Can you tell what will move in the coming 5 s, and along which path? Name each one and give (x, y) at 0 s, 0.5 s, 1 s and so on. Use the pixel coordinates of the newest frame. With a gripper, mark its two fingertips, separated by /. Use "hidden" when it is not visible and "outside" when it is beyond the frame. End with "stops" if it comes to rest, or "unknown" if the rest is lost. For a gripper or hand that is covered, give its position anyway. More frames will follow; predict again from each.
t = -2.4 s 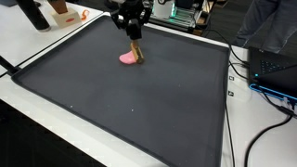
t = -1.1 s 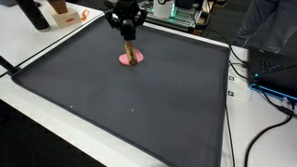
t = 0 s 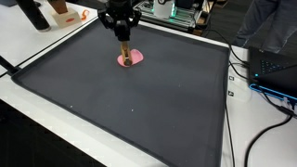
wooden hand roller: (126, 51) (118, 51) (111, 52) (103, 50) (98, 43) (92, 36) (98, 25) (111, 18) (117, 16) (113, 19) (105, 25)
gripper: (116, 35)/(127, 34) (113, 35)/(124, 34) (108, 34)/(120, 34) (92, 34)/(104, 36) (86, 32)/(98, 34) (80, 16)/(93, 19) outside outside outside outside (87, 2)/outside

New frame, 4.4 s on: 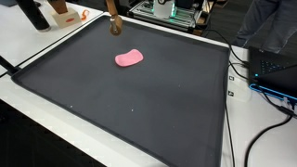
wooden hand roller: (114, 18) (106, 24) (102, 28) (100, 32) (99, 33) (98, 35) (100, 34) (103, 33) (105, 32) (110, 29) (116, 26)
gripper: outside (88, 0)/outside (84, 9)/(94, 4) (81, 14)/(90, 9) (78, 16)/(87, 11) (79, 19)/(87, 14) (81, 22)/(89, 17) (83, 22)/(92, 17) (85, 13)/(95, 9) (91, 5)/(104, 3) outside/(117, 0)

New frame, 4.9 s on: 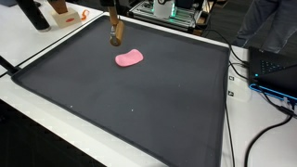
wooden hand roller: (116, 26) (118, 25) (115, 25) (123, 27) (135, 30) (143, 41) (144, 48) (142, 49) (142, 51) (142, 51) (137, 49)
gripper: (101, 0)/(116, 1) outside outside outside (137, 2)/(150, 7) (146, 20)/(158, 24) (149, 29)/(160, 35) (148, 31)/(159, 38) (149, 32)/(160, 40) (149, 33)/(159, 40) (144, 29)/(155, 37)

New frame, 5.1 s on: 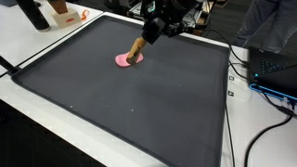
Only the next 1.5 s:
wooden hand roller: (136, 49) (128, 39) (121, 28) (120, 16)
gripper: (143, 28)/(154, 36) (134, 13)/(147, 23) outside/(137, 4) outside

